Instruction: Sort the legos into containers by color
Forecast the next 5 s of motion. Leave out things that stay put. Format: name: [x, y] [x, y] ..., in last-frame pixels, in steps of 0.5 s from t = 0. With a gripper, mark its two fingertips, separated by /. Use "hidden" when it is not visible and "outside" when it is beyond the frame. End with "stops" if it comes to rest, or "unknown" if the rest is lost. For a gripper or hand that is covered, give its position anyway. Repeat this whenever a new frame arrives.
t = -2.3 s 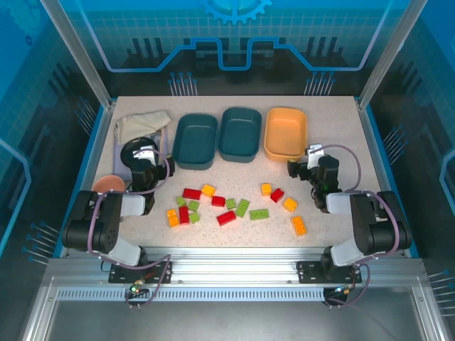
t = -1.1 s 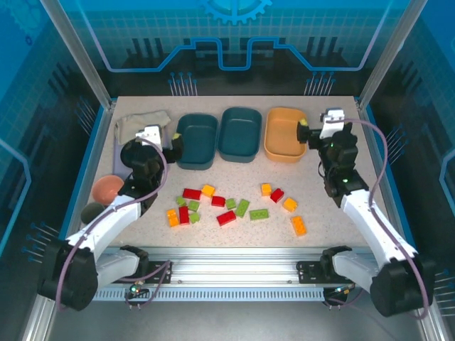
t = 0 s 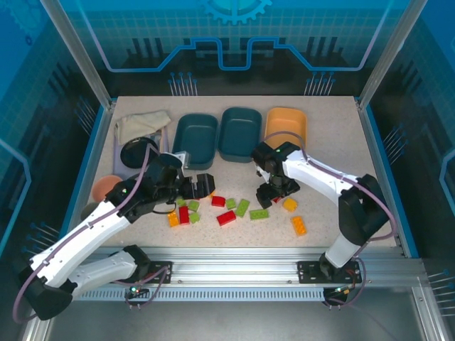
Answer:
small red lego brick: [277, 195] [278, 196] [278, 197] [278, 198] [281, 176] [284, 154] [286, 142] [286, 143] hidden [286, 143] [286, 143]
robot's left gripper: [188, 185]/[212, 183] [193, 194]/[216, 192] [195, 193]/[218, 191] [197, 193]/[220, 190] [206, 186]/[229, 181] [225, 151]/[247, 143] [226, 142]/[248, 132] [208, 155]/[231, 144] [159, 209]/[180, 194] [161, 218]/[178, 208] [163, 223]/[177, 215]
robot's right gripper: [268, 205]/[287, 195] [271, 203]/[289, 192] [270, 200]/[282, 193] [273, 201]/[282, 196] [275, 184]/[285, 180] [281, 140]/[291, 141] [279, 142]/[292, 144] [272, 116]/[290, 119] [230, 185]/[245, 176] [215, 209]/[227, 196] [215, 209]/[227, 196]

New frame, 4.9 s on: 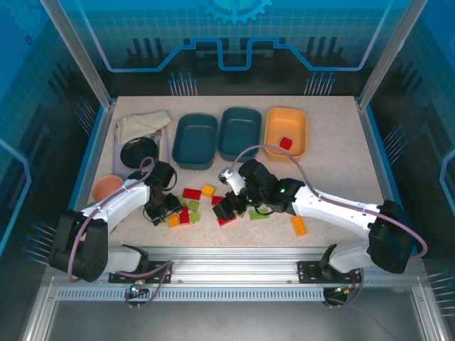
long orange lego brick: [172, 217] [171, 215] [168, 194] [178, 177] [187, 160] [194, 147] stops
robot's left gripper: [163, 221]/[177, 213] [165, 224]/[176, 218] [166, 196]/[174, 192] [191, 141]/[198, 138] [188, 150]/[201, 145] [187, 136]/[204, 128] [187, 204]/[205, 197] [183, 202]/[200, 194] [185, 200]/[202, 192] [196, 202]/[210, 192] [192, 167]/[204, 153]
robot's right gripper: [215, 209]/[227, 196] [212, 208]/[224, 195] [220, 181]/[235, 172] [236, 144]/[253, 144] [241, 150]/[258, 152] [254, 186]/[273, 183] [254, 223]/[269, 210] [255, 223]/[267, 205] [258, 213]/[266, 204] [260, 210]/[266, 206] [233, 156]/[240, 154]

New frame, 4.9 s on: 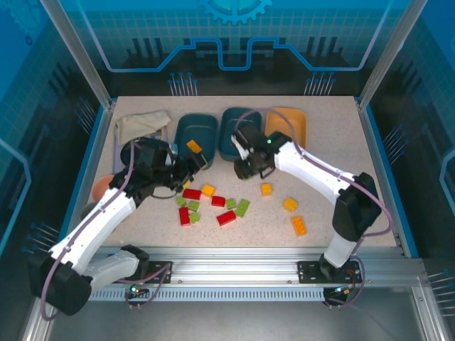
small orange lego brick: [208, 190] [208, 190] [208, 190] [208, 190] [208, 190] [203, 181] [194, 164] [187, 153] [187, 158] stops
robot's left gripper: [193, 178]/[205, 165] [196, 141]/[209, 127] [194, 156]/[206, 143] [200, 198]/[213, 184] [205, 200]/[214, 187] [209, 193]/[213, 186] [189, 156]/[194, 149] [184, 158]/[190, 153] [182, 161]/[194, 153] [185, 152]/[202, 142] [162, 206]/[176, 192]
robot's right gripper: [242, 173]/[248, 170] [233, 138]/[240, 138] [228, 136]/[242, 136] [229, 167]/[244, 160] [237, 189]/[252, 181] [238, 191]/[251, 183] [230, 165]/[246, 159] [228, 154]/[245, 151] [235, 158]/[252, 157] [225, 212]/[238, 197] [229, 235]/[227, 212]

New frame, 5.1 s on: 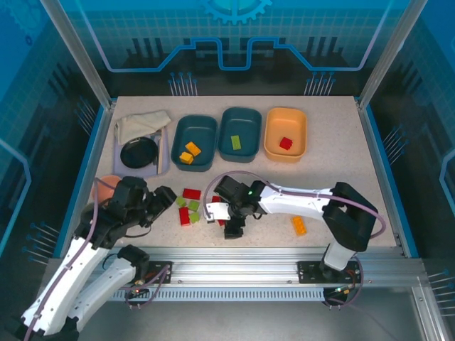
long red lego brick: [226, 218] hidden hidden [243, 154] [264, 148] [277, 145] [273, 147] stops
robot's left gripper: [159, 210]/[173, 196] [156, 216]/[169, 202] [158, 213]/[171, 199] [171, 201]/[185, 189] [209, 162]/[225, 152] [223, 154]/[240, 146] [217, 157]/[234, 148] [170, 197]/[185, 185] [175, 202]/[186, 193] [176, 207]/[185, 200] [177, 205]/[183, 201]
robot's right gripper: [226, 233]/[224, 210] [224, 230]/[222, 211] [222, 223]/[221, 211] [220, 194]/[222, 186] [271, 138]/[277, 135] [271, 142]/[278, 141] [268, 140]/[279, 139] [227, 171]/[243, 160] [221, 205]/[237, 191] stops

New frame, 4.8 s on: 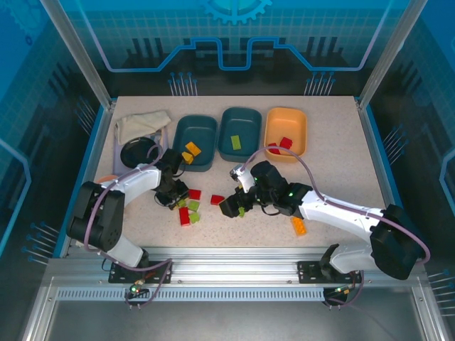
small green lego brick: [181, 202] [183, 180] [228, 144] [228, 147] [228, 151] [228, 151] [228, 151] [228, 151] [228, 151] hidden hidden
small orange lego brick: hidden [266, 189] [266, 189] [266, 189] [266, 189] [266, 189] [266, 189] [266, 189] [266, 189] [242, 165] [220, 160]
robot's left gripper: [178, 206]/[184, 201] [181, 184]/[187, 180] [224, 145]/[231, 143] [227, 146]/[233, 146] [225, 151]/[235, 150] [227, 137]/[243, 134] [239, 173]/[259, 166] [257, 191]/[275, 187] [261, 190]/[268, 189] [239, 167]/[247, 164] [196, 148]/[203, 145]
robot's right gripper: [220, 205]/[236, 191] [230, 178]/[249, 168] [258, 136]/[279, 140] [270, 131]/[287, 142] [267, 134]/[283, 145] [270, 144]/[289, 151] [276, 182]/[298, 183] [281, 193]/[304, 194] [282, 194]/[305, 196] [267, 193]/[289, 189] [231, 175]/[252, 169]

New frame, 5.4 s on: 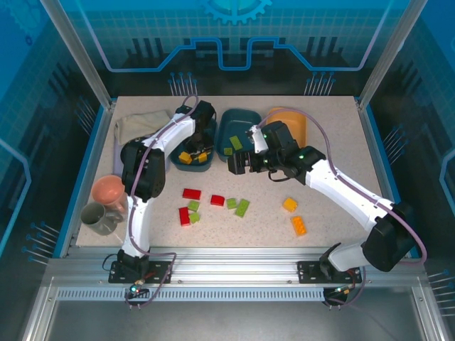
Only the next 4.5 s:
long red lego brick: [192, 194] hidden hidden hidden [194, 194] [203, 189] [230, 167] [258, 145] [275, 132] [273, 132]
robot's left gripper: [197, 158]/[204, 155] [194, 156]/[207, 151] [160, 185]/[178, 170] [143, 216]/[158, 198] [143, 218]/[158, 200] [159, 212]/[173, 196] [209, 178]/[226, 167] [233, 155]/[250, 146] [237, 156]/[255, 147] [243, 171]/[261, 163]
robot's right gripper: [230, 164]/[249, 161] [228, 170]/[247, 164] [195, 199]/[211, 183] [183, 203]/[198, 185] [190, 199]/[198, 191] [202, 188]/[207, 183] [267, 134]/[275, 133] [274, 124]/[280, 126] [269, 127]/[282, 130] [276, 112]/[293, 114]

